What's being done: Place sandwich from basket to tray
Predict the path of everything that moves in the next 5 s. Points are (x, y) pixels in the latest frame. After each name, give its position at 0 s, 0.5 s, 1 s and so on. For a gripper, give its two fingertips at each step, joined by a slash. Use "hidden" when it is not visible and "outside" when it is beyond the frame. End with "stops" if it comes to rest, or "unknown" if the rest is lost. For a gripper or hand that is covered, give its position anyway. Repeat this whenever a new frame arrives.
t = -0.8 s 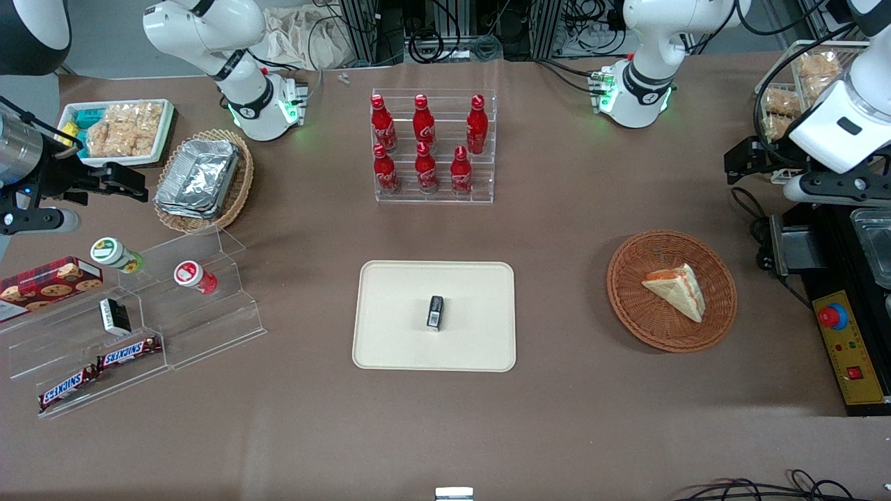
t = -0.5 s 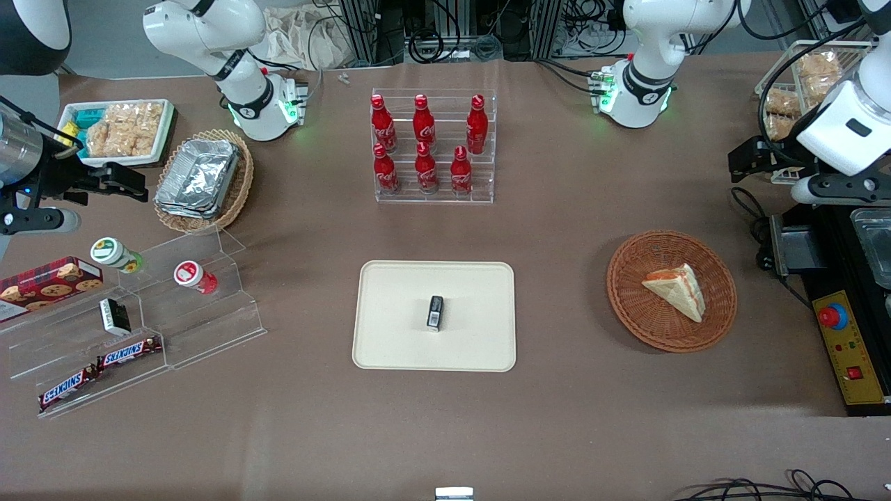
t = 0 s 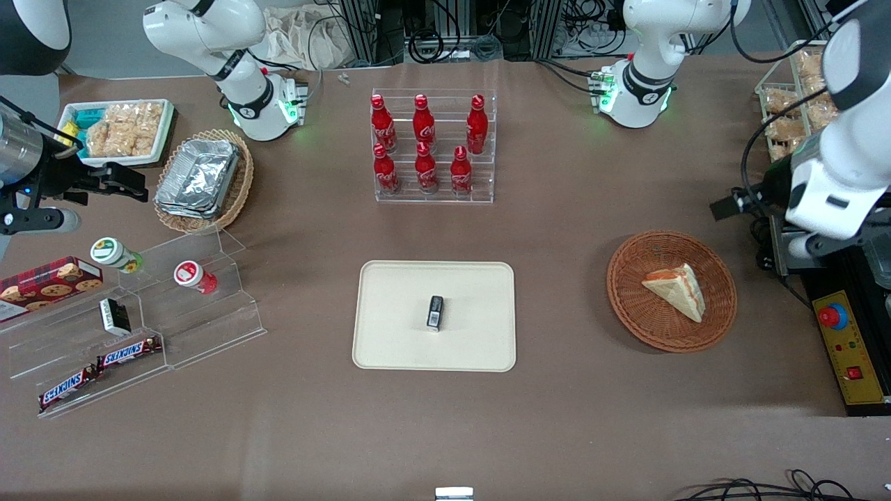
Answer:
triangular sandwich: (678, 289) (678, 289) (678, 289) (679, 289) (681, 289) (638, 277) (591, 263) (537, 267) (496, 286) (490, 297) (490, 299)
right gripper: (782, 253)/(821, 253) (731, 274)/(762, 282) (702, 282)/(721, 296) (687, 285)/(700, 302) (686, 285)/(698, 298) (639, 277)/(653, 284) (587, 267)/(605, 270) (530, 275)/(549, 275) (488, 296)/(506, 296) (481, 308)/(500, 308) (483, 306)/(506, 306)

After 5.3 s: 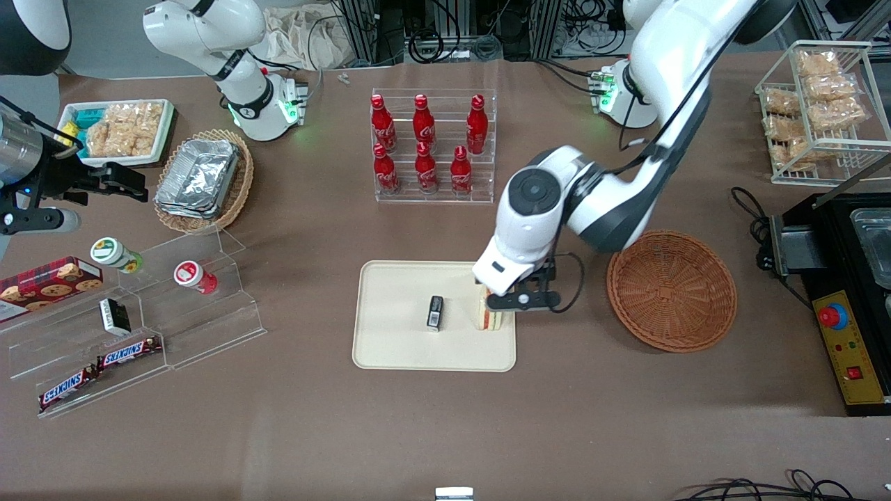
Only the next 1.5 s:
right gripper: (486, 302)/(514, 302) (598, 257)/(629, 257) (709, 212)/(745, 212) (796, 177)/(835, 177)

